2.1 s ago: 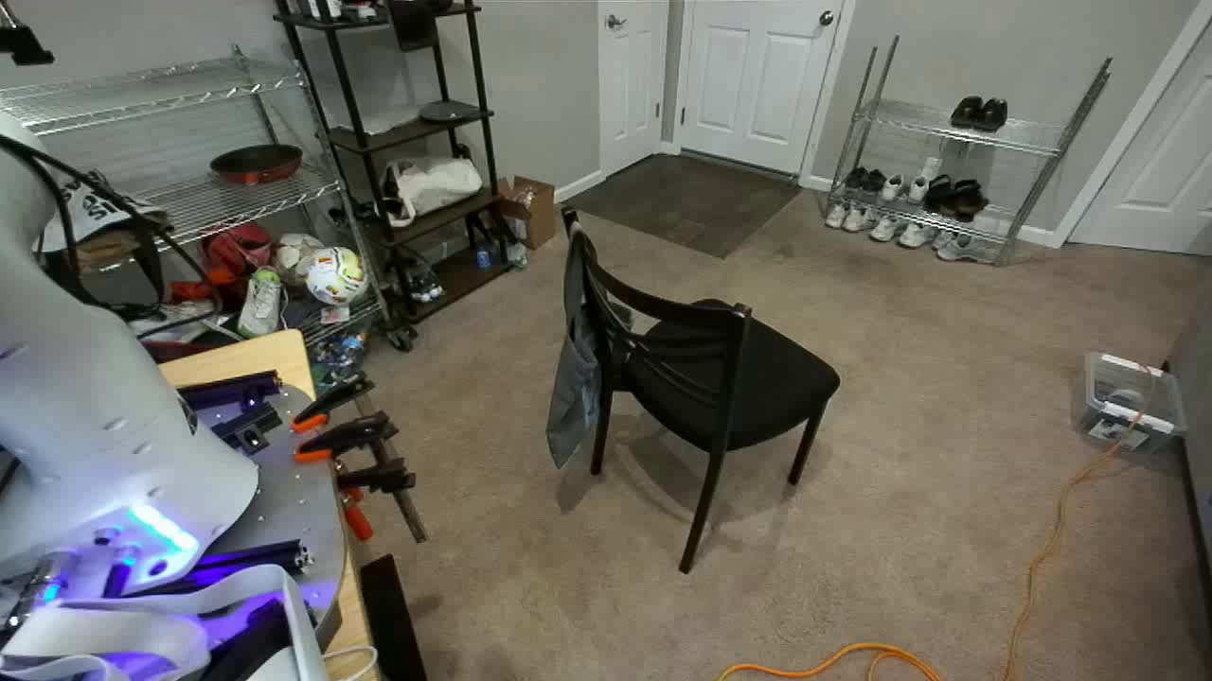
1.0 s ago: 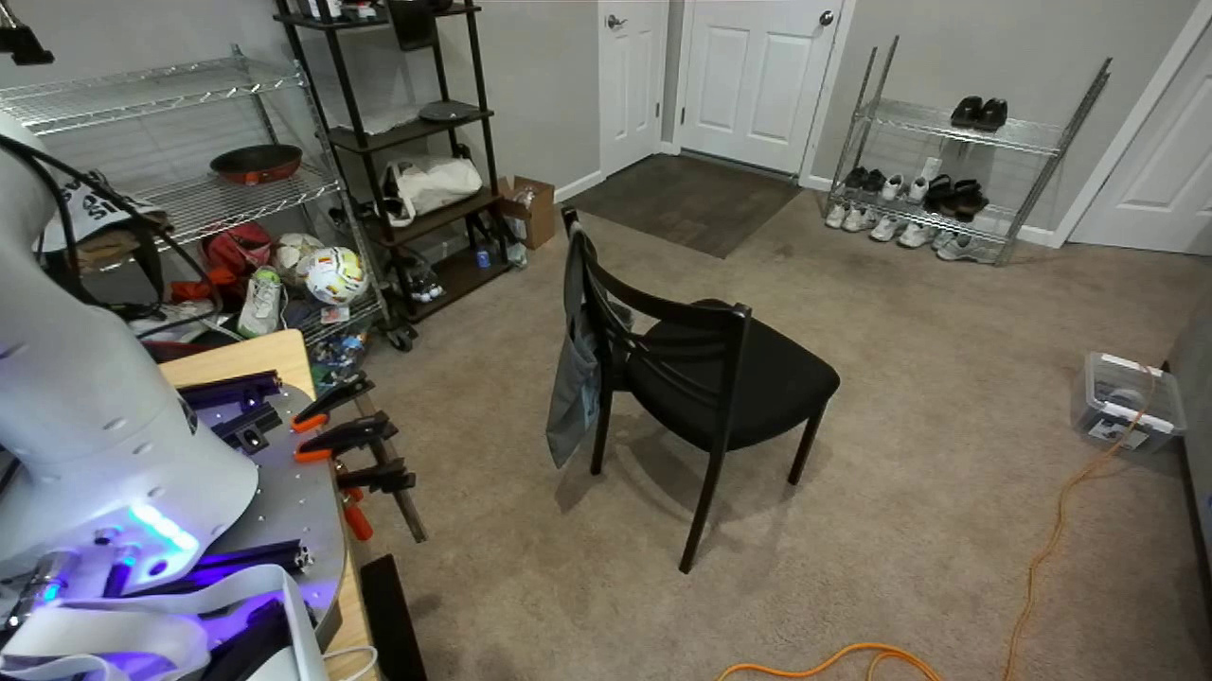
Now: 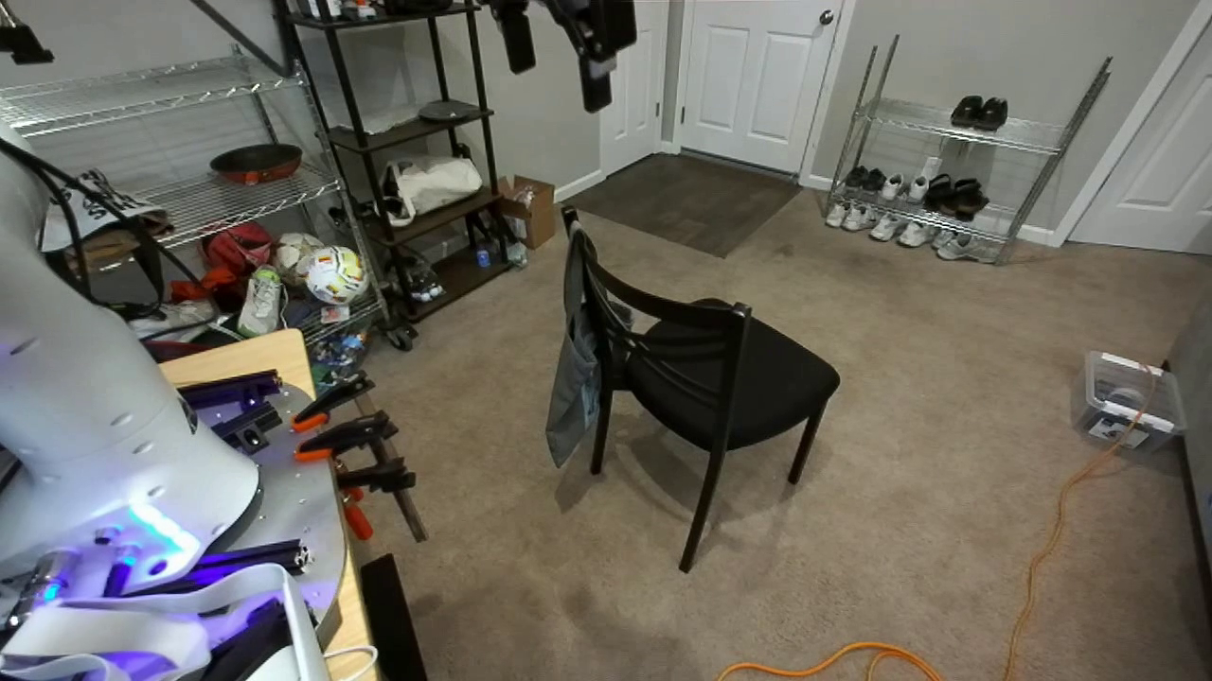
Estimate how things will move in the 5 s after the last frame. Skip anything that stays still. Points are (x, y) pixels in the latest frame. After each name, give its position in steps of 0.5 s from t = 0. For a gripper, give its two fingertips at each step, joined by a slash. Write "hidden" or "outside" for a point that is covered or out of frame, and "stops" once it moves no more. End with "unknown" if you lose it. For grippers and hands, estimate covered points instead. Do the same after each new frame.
gripper: (595, 109)/(528, 75) (624, 144)/(558, 121) (628, 150)/(565, 137) (635, 161)/(571, 153) (635, 161)/(571, 153) (646, 164)/(585, 160) (638, 175)/(586, 174) (616, 183)/(568, 182) (621, 203)/(578, 207) (634, 208)/(592, 215) (632, 207)/(590, 214)

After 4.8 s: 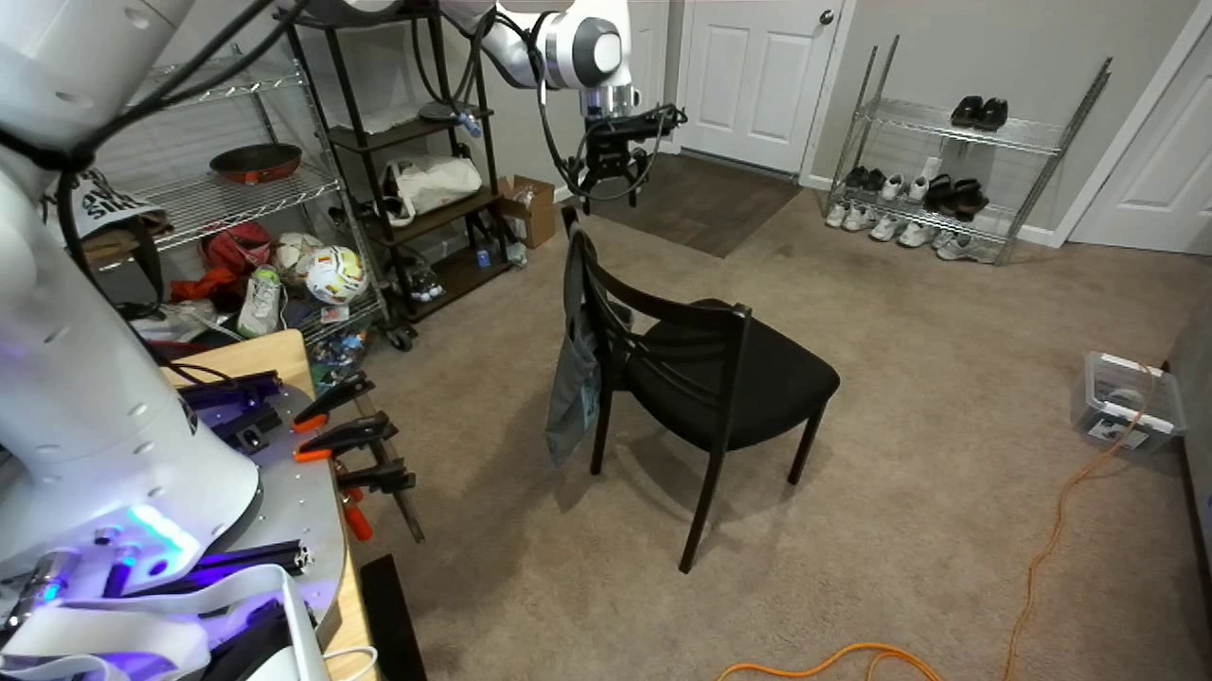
gripper: (632, 207)/(590, 214) (632, 207)/(590, 214) (598, 204)/(557, 211) (578, 192)/(536, 198) (565, 210)/(522, 215) (578, 216)/(534, 221) (576, 199)/(531, 207) (575, 213)/(530, 220) (582, 222)/(537, 228) (597, 219)/(553, 227) (601, 216)/(559, 224)

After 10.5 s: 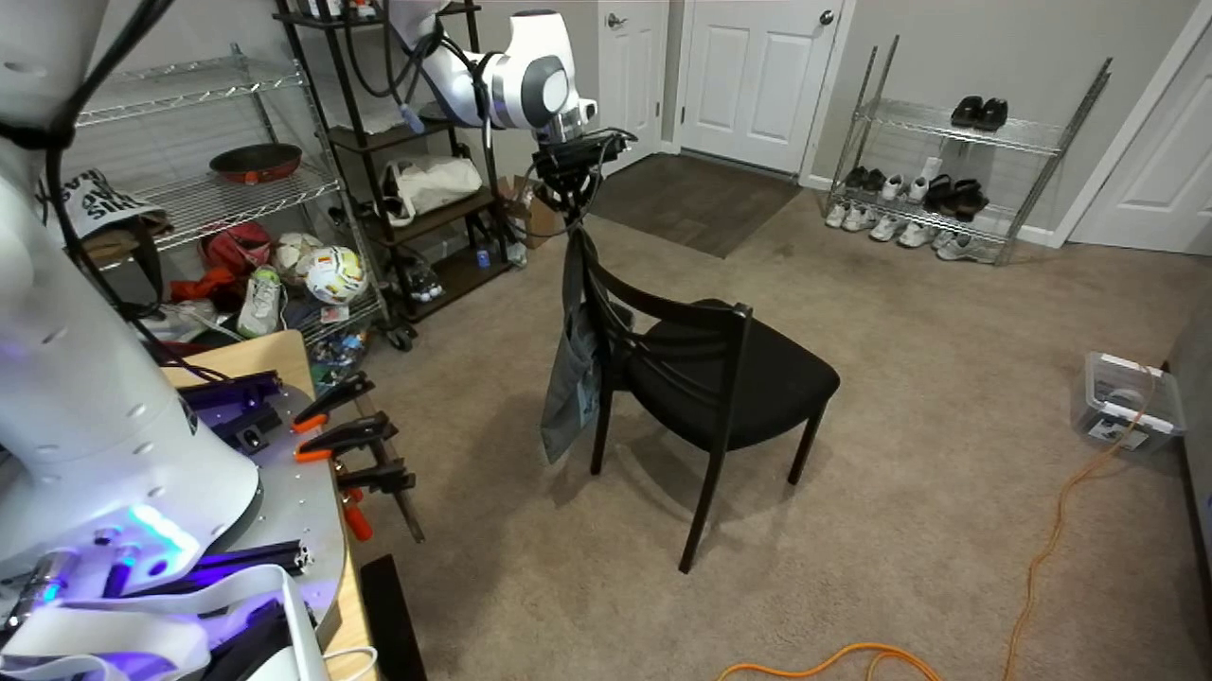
gripper: (579, 223)/(573, 225) (574, 168)/(569, 171) (570, 136)/(555, 145) (563, 176)/(526, 188) (568, 209)/(521, 216) (576, 226)/(530, 233) (587, 222)/(542, 229) (591, 227)/(547, 235) (593, 228)/(555, 235) (584, 218)/(568, 223) (579, 207)/(570, 210)

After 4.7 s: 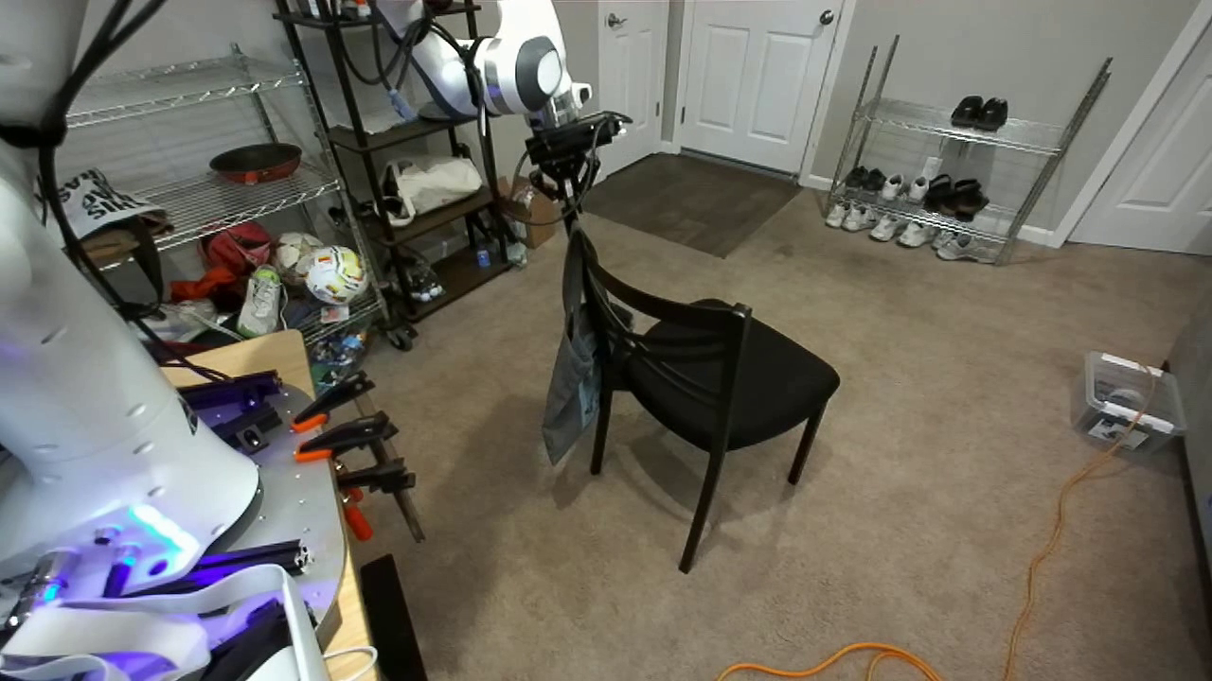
gripper: (580, 212)/(571, 214) (583, 206)/(567, 211) (590, 208)/(553, 218) (592, 219)/(552, 228) (585, 231)/(566, 235) (580, 227)/(573, 228) (578, 215)/(572, 217) (568, 173)/(561, 175) (567, 184)/(562, 186) (577, 215)/(550, 221) (584, 217)/(539, 226)

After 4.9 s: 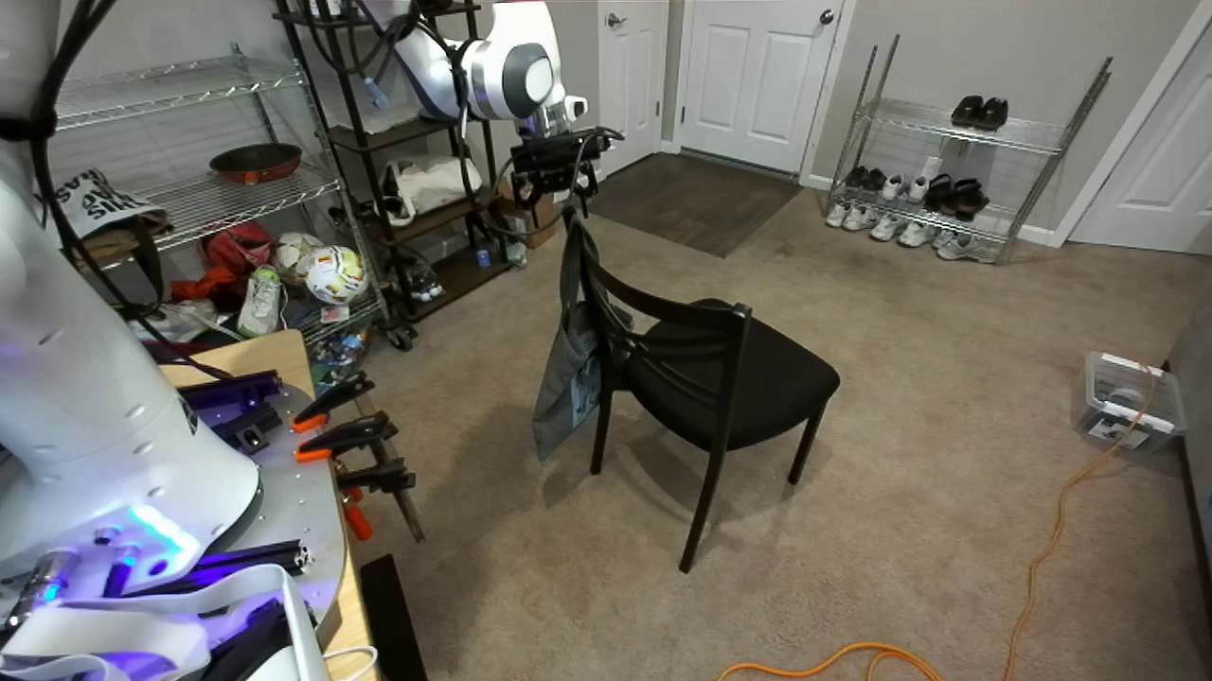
gripper: (583, 217)/(539, 226) (592, 222)/(549, 230) (601, 217)/(558, 225) (592, 220)/(566, 225) (581, 222)/(568, 226) (581, 222)/(568, 226) (588, 211)/(564, 218) (587, 203)/(545, 212) (576, 214)/(533, 219) stops

